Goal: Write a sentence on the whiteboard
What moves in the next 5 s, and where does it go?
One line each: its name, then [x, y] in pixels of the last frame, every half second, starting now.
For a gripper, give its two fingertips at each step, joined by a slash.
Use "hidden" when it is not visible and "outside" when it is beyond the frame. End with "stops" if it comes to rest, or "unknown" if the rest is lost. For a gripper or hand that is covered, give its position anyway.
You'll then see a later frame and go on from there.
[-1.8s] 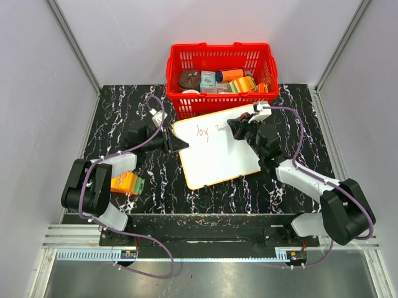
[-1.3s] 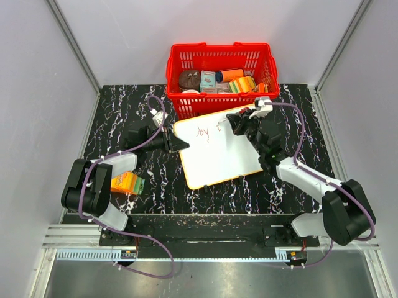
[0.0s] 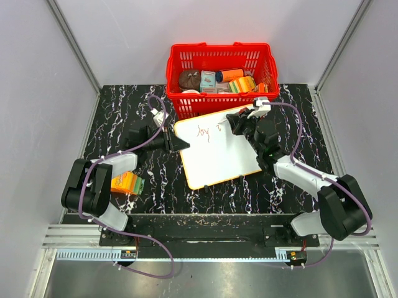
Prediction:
red and white marker: [233, 116] [236, 115] [235, 117] [236, 118] [236, 123] [236, 122] [236, 120] [236, 117] [238, 119] [240, 121] [245, 121]
robot's right gripper: [229, 115]/[230, 115] [232, 113]/[233, 113] [232, 115]/[233, 115] [232, 116]/[233, 116] [233, 121]/[234, 121] [233, 120]/[234, 120] [232, 117]/[233, 117] [234, 116]/[234, 116] [235, 117]/[236, 117] [237, 120]/[237, 120] [244, 114]/[245, 114]

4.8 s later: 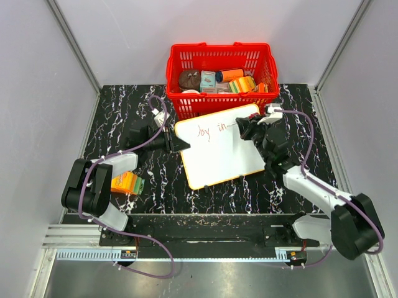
red and white marker: [243, 120] [251, 121] [253, 122] [251, 124] [248, 122] [243, 121] [225, 132] [208, 149] stops
robot's right gripper: [239, 118]/[240, 118] [249, 116]/[250, 116] [248, 120]/[249, 120] [247, 123]/[248, 123] [245, 121]/[246, 121] [241, 119]/[241, 119] [220, 130]/[221, 130] [203, 148]/[203, 147] [205, 148]/[205, 148] stops

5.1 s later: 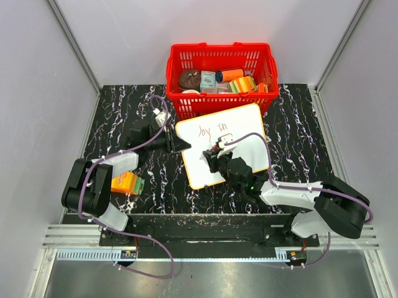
red and white marker: [209, 151] [210, 151] [210, 149] [208, 150] [208, 153] [212, 154] [215, 150] [218, 147] stops
robot's right gripper: [206, 151]/[206, 150] [208, 149]/[209, 149] [208, 147]/[208, 147] [204, 148]/[205, 148] [205, 153]/[206, 152] [209, 153]/[210, 153] [211, 147]/[212, 147] [215, 145]/[216, 145] [214, 146]/[215, 146] [212, 147]/[213, 146] [215, 145]/[216, 145]

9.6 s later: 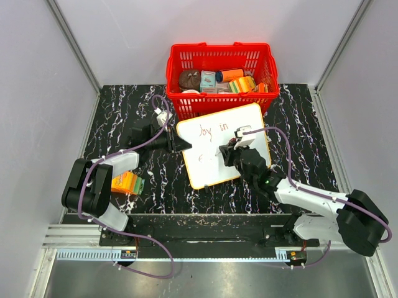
red and white marker: [225, 148] [225, 146] [224, 145] [223, 145] [222, 146] [223, 148] [225, 149] [227, 144] [230, 138] stops
robot's right gripper: [222, 146]/[223, 146] [220, 145]/[221, 144] [221, 143]/[222, 143] [220, 142]/[221, 142] [218, 144]/[219, 144] [220, 148]/[221, 148] [222, 147]/[223, 147] [224, 143]/[225, 143] [226, 135]/[227, 135] [225, 135]/[225, 135] [224, 139]/[225, 138]

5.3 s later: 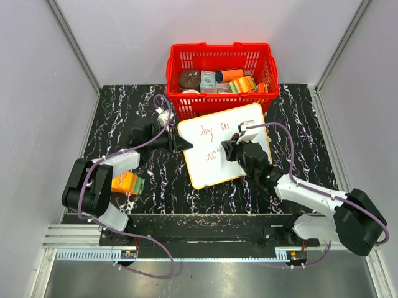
red and white marker: [228, 143] [228, 148] [228, 148] [229, 145] [230, 143] [230, 143] [231, 144] [232, 147] [234, 146] [238, 141] [254, 136]
robot's right gripper: [225, 141]/[226, 141] [225, 146]/[226, 146] [225, 147]/[226, 146] [226, 144]/[227, 144] [227, 142]/[228, 142] [228, 142]/[228, 142] [228, 143]/[229, 143] [229, 146]/[230, 146] [230, 144]/[231, 144] [234, 140]/[235, 139] [250, 134]/[251, 134]

